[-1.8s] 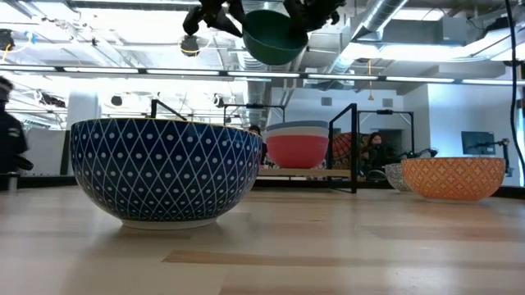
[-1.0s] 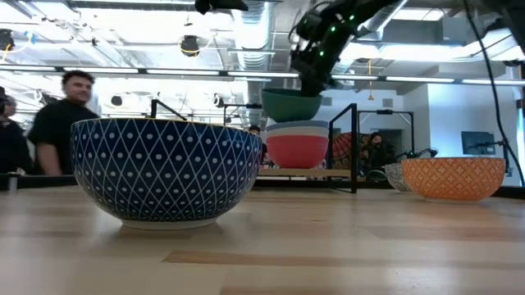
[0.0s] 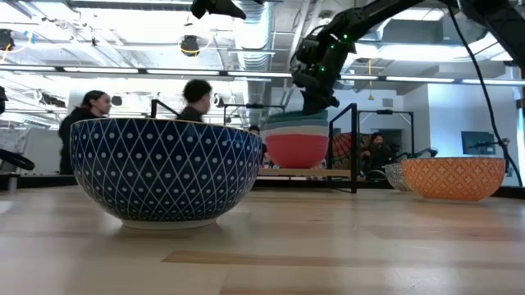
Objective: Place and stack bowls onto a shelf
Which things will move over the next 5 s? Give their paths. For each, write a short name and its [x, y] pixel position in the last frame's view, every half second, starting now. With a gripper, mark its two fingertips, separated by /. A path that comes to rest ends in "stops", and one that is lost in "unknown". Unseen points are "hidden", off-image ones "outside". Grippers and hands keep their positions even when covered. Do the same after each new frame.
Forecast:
robot's left gripper: [247, 15]/[262, 2] [245, 16]/[260, 4] [243, 18]/[259, 6] [243, 18]/[259, 6] [241, 30]/[256, 19] [272, 37]/[287, 21] [267, 36]/[283, 19] [266, 35]/[283, 19] [222, 31]/[235, 19] [212, 54]/[221, 44] [208, 57]/[218, 48]
robot's right gripper: [302, 122]/[305, 123] [308, 99]/[314, 103] [319, 122]/[322, 124] [318, 99]/[321, 101] [314, 68]/[317, 73] [339, 48]/[342, 53] [393, 85]/[399, 88] [394, 104]/[409, 110] [405, 102]/[427, 106] [428, 155]/[457, 158] [434, 164]/[464, 167]

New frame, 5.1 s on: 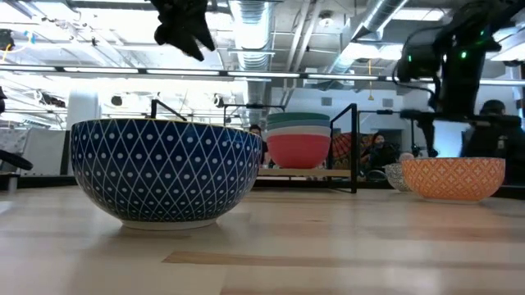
robot's left gripper: [204, 60]/[213, 51] [190, 70]/[195, 62] [192, 69]/[195, 60] [199, 76]/[200, 66] [200, 73]/[206, 60] [187, 66]/[195, 41] [119, 20]/outside [97, 40]/[82, 7] [134, 71]/[109, 53] [162, 121]/[152, 104] [204, 116]/[214, 96]
robot's right gripper: [428, 159]/[457, 163] [392, 115]/[419, 128] [370, 94]/[399, 108] [332, 58]/[361, 77] [349, 38]/[381, 64] [383, 25]/[424, 64] [298, 77]/[344, 120] [311, 104]/[357, 132] [394, 96]/[443, 108] [413, 103]/[446, 107] [307, 83]/[325, 100]

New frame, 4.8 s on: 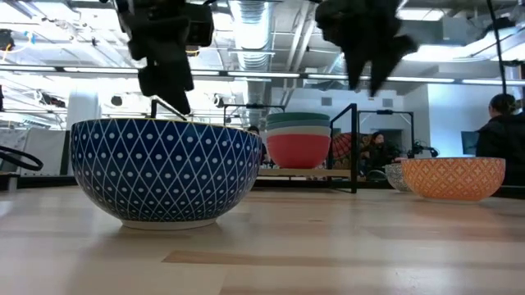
small patterned bowl with red interior: [411, 177] [411, 177] [411, 177] [411, 177] [411, 177] [411, 177] [411, 177] [411, 177] [407, 177] [404, 149] [350, 84]
robot's left gripper: [188, 112]/[191, 90] [195, 138]/[212, 117] [178, 155]/[189, 139] [161, 125]/[161, 105] [186, 52]/[177, 28] [182, 56]/[173, 37] [207, 92]/[207, 82] [217, 117]/[225, 110] [234, 101]/[241, 95] [240, 73]/[244, 69] [233, 35]/[238, 30]
robot's right gripper: [353, 91]/[372, 98] [289, 87]/[306, 104] [269, 69]/[286, 90] [286, 66]/[308, 90] [350, 78]/[385, 96] [407, 110]/[439, 112] [435, 135]/[464, 132] [426, 170]/[454, 173] [436, 181]/[438, 181] [431, 151]/[433, 151] [363, 75]/[364, 76]

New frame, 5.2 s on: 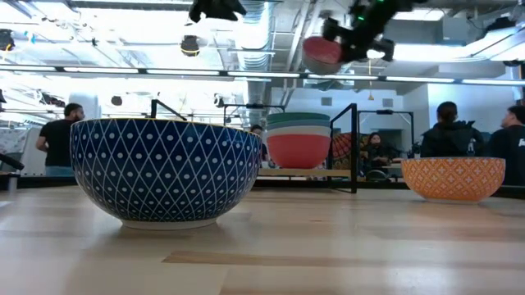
small patterned bowl with red interior: [323, 56] [275, 40] [276, 38] [271, 36] [273, 32] [273, 29] [273, 26] [269, 25] [263, 33] [257, 44] [255, 50]
robot's left gripper: [239, 19]/[245, 14] [250, 30]/[256, 27] [252, 27]/[258, 24] [250, 28]/[256, 26] [253, 26]/[256, 25] [254, 25]/[256, 25] [253, 21]/[256, 20] [249, 20]/[249, 20] [244, 30]/[244, 30] [241, 39]/[241, 39] [240, 39]/[240, 39]
robot's right gripper: [339, 62]/[340, 63] [290, 42]/[292, 42] [291, 40]/[292, 40] [285, 33]/[287, 33] [285, 23]/[287, 23] [283, 21]/[286, 20] [279, 17]/[281, 17] [274, 1]/[277, 2] [265, 11]/[268, 11] [260, 16]/[262, 16] [265, 23]/[268, 23]

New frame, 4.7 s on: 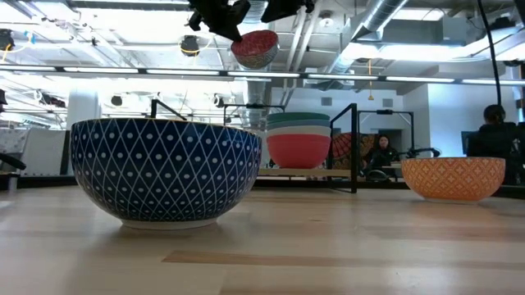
small patterned bowl with red interior: [255, 49] [254, 50] [253, 51] [246, 52] [235, 63] [228, 90] hidden hidden hidden hidden hidden
orange patterned bowl: [453, 179] [453, 179] [453, 179] [453, 179] [453, 179] [453, 179] [453, 179] [453, 179] [453, 179] [453, 179] [433, 158]
robot's left gripper: [240, 40]/[240, 40] [239, 40]/[239, 40] [239, 40]/[239, 40] [231, 40]/[231, 40] [226, 47]/[226, 47] [213, 74]/[213, 74] [217, 127]/[217, 127] [214, 140]/[214, 140] [207, 135]/[210, 135] [218, 87]/[223, 85] [229, 80]/[234, 76]
robot's right gripper: [263, 20]/[265, 21] [266, 24]/[269, 24] [265, 24]/[268, 24] [263, 23]/[274, 26] [283, 17]/[295, 22] [311, 21]/[324, 26] [330, 39]/[344, 41] [366, 70]/[383, 73] [400, 112]/[418, 117] [443, 154]/[461, 159] [461, 176]/[466, 177]

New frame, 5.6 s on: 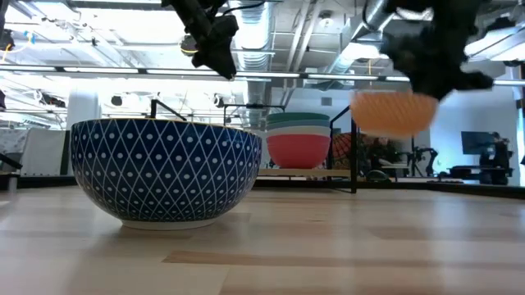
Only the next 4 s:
orange patterned bowl: [394, 114] [359, 92] [325, 71] [296, 51] [294, 46] [288, 44] [268, 68] [245, 100] [221, 131]
robot's left gripper: [232, 78]/[235, 74] [247, 66]/[251, 59] [266, 50]/[271, 42] [265, 33]/[272, 25] [276, 44]/[282, 38] [272, 43]/[275, 42] [256, 49]/[256, 49] [219, 91]/[219, 91] [214, 130]/[214, 130]
robot's right gripper: [415, 119]/[417, 120] [352, 72]/[354, 73] [316, 55]/[318, 56] [320, 50]/[321, 50] [312, 41]/[313, 41] [302, 31]/[304, 31] [300, 13]/[303, 13] [335, 34]/[343, 36] [342, 43]/[351, 46]

